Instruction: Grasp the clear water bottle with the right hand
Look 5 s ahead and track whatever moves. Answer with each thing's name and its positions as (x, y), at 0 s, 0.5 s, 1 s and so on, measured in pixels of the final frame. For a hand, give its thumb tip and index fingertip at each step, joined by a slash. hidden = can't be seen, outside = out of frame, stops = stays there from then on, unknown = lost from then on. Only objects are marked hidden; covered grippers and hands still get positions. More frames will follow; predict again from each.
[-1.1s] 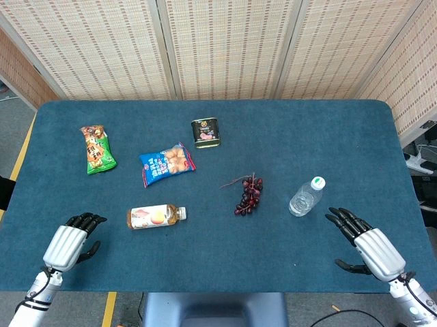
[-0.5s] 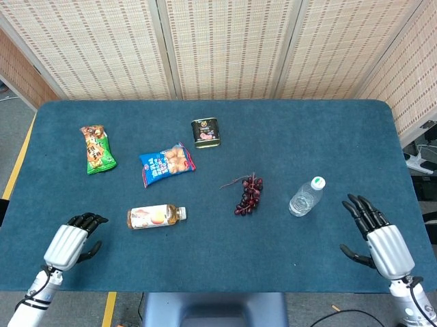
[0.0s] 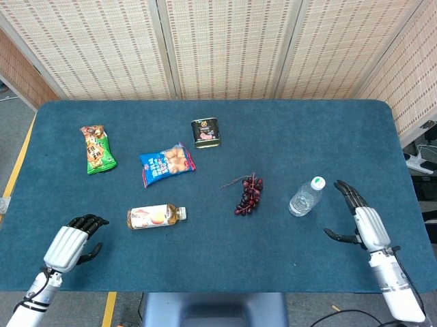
clear water bottle: (305, 198) (305, 198) (305, 199) (305, 198) (317, 200) (297, 212) (308, 207) (302, 211) (307, 206) (322, 193) (313, 202)
right robot hand: (325, 230)/(335, 184) (305, 216)/(315, 173) (296, 199)/(298, 186) (294, 201)/(296, 186) (304, 206)/(306, 189) (287, 216)/(287, 201) (298, 214)/(297, 196) (296, 219)/(292, 200) (297, 209)/(297, 195) (310, 196)/(313, 182) (303, 205)/(303, 190)

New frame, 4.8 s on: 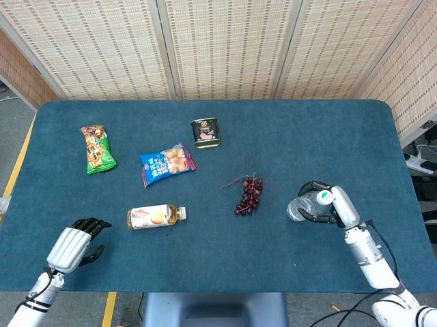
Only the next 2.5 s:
clear water bottle: (307, 206) (322, 196) (311, 200) (317, 202) (311, 204) (307, 200)
right robot hand: (299, 208)/(298, 195) (309, 200)/(310, 184) (300, 204)/(301, 190) (305, 208)/(305, 192) (300, 208)/(301, 195) (298, 202)/(299, 189)

